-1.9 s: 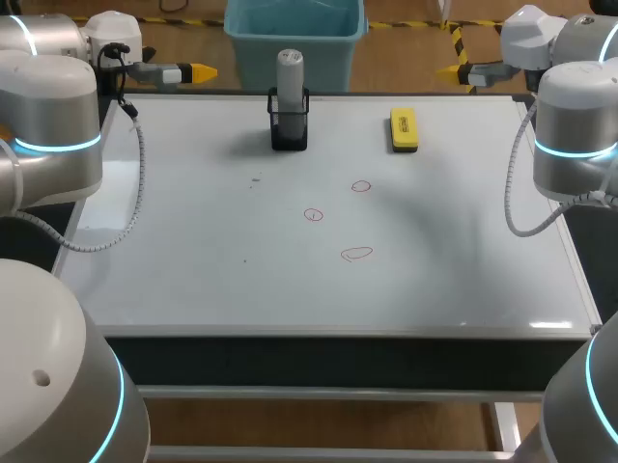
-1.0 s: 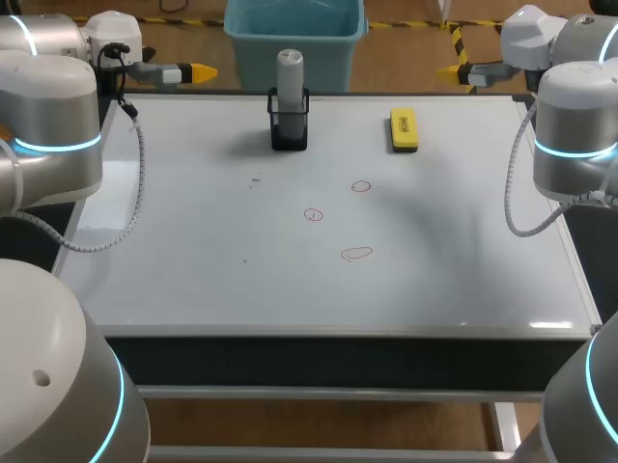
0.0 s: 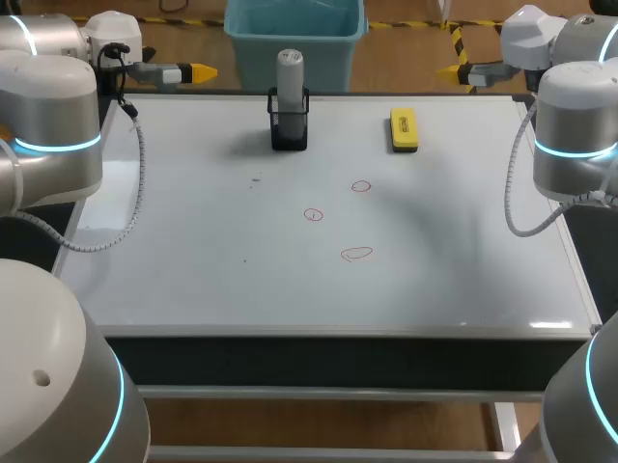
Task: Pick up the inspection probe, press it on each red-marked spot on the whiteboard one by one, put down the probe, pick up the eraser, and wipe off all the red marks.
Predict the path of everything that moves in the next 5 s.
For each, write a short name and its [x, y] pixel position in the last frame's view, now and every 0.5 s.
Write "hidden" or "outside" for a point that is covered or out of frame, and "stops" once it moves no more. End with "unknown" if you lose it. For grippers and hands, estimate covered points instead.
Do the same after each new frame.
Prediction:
robot's left gripper: [182, 60] [182, 60] [182, 60] [185, 62] [205, 68] [225, 71] [249, 69] [264, 67] [281, 71] [294, 72] [301, 73]

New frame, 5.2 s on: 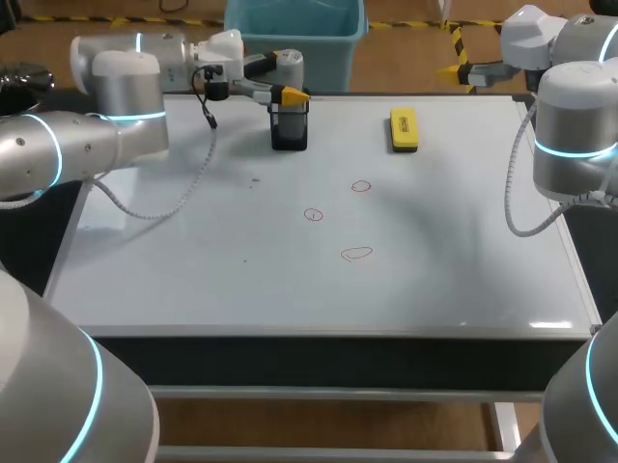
grey inspection probe: [290, 97] [289, 93] [288, 90] [286, 65] [277, 39] [235, 45] [193, 73] [177, 101] stops
robot's left gripper: [302, 74] [301, 76] [298, 70] [297, 40] [287, 7] [243, 18] [200, 49] [183, 77] stops
robot's right gripper: [468, 52] [468, 52] [468, 52] [468, 52] [468, 52] [468, 52] [468, 52] [468, 52] [468, 52] [464, 59] [436, 77]

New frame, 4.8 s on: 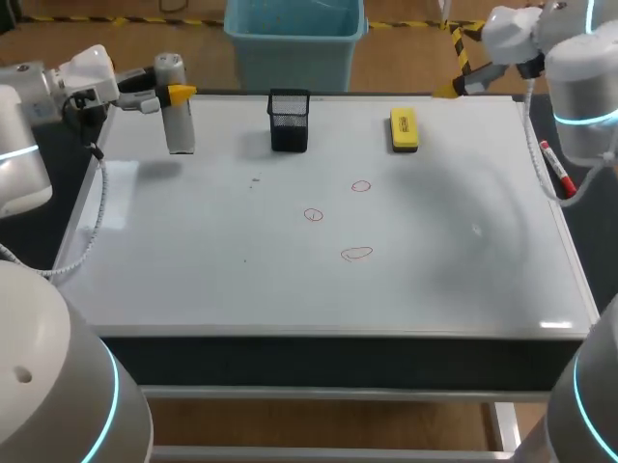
yellow whiteboard eraser: [404, 130] [404, 130] [404, 130] [404, 130] [404, 130] [404, 130] [404, 130] [404, 130] [404, 125] [422, 118] [450, 130]
robot's right gripper: [449, 65] [422, 90] [420, 92] [408, 96] [407, 115] [407, 120] [403, 125] [405, 128] [404, 127] [419, 116] [459, 133]

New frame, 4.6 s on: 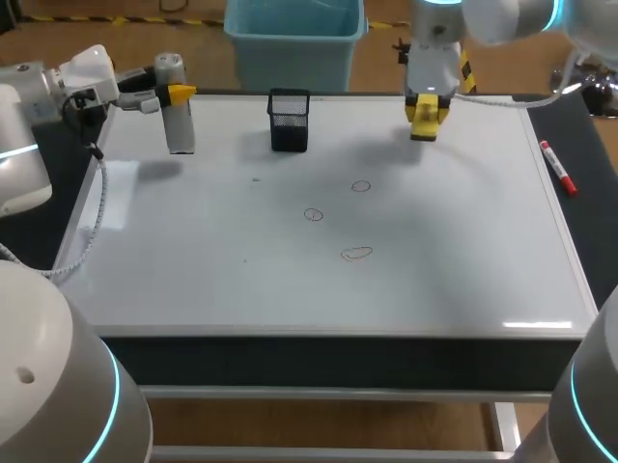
grey inspection probe: [176, 103] [176, 103] [176, 103] [203, 117] [237, 134] [270, 152] [292, 163] [300, 169] [302, 170] [305, 171] [297, 161]
yellow whiteboard eraser: [426, 117] [456, 134] [486, 151] [492, 155] stops
robot's left gripper: [182, 78] [182, 78] [182, 78] [182, 78] [234, 105] [279, 129] [303, 138] [313, 147] [318, 147] [317, 148] [312, 143]
robot's right gripper: [426, 117] [467, 138] [493, 152] stops

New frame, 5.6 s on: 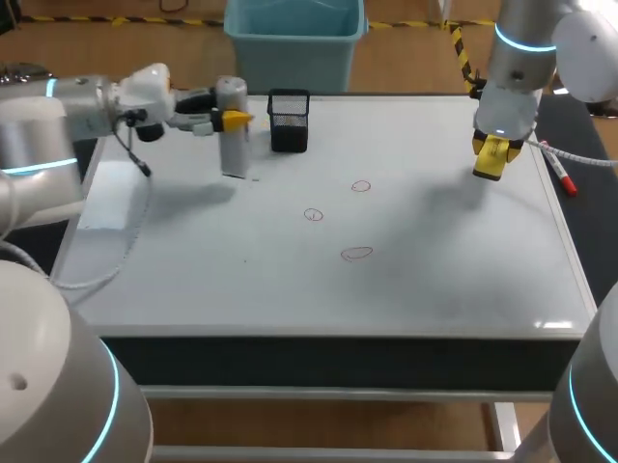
grey inspection probe: [233, 126] [179, 114] [157, 112] stops
yellow whiteboard eraser: [492, 157] [492, 157] [492, 157] [461, 166] [381, 188] [325, 197] [299, 209] [304, 215] [319, 212] [344, 203] [391, 176]
robot's left gripper: [242, 102] [179, 86] [162, 86] stops
robot's right gripper: [495, 154] [495, 154] [495, 154] [468, 156] [378, 183] [324, 195] [298, 207] [302, 215] [322, 211] [337, 197] [390, 170]

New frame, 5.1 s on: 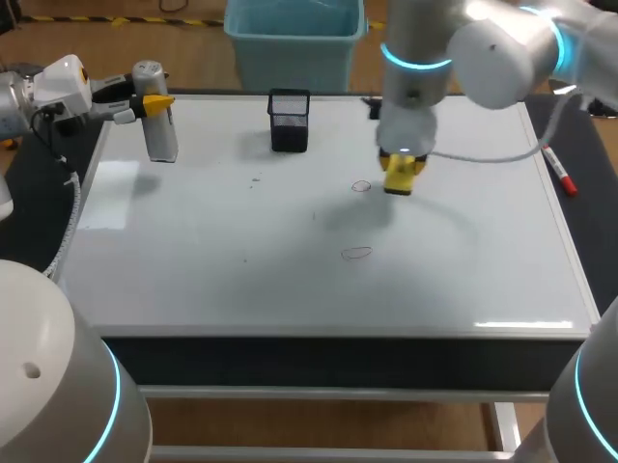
grey inspection probe: [155, 112] [155, 112] [155, 112] [189, 116] [244, 122] [299, 128] [334, 131] [365, 134] [369, 136] [367, 140] [367, 142]
yellow whiteboard eraser: [401, 171] [467, 164] [484, 163] [491, 163] stops
robot's left gripper: [162, 86] [162, 86] [162, 86] [178, 89] [251, 91] [311, 103] [357, 108] [377, 109] [380, 111] [378, 116] [378, 119]
robot's right gripper: [405, 168] [471, 161] [492, 161] stops

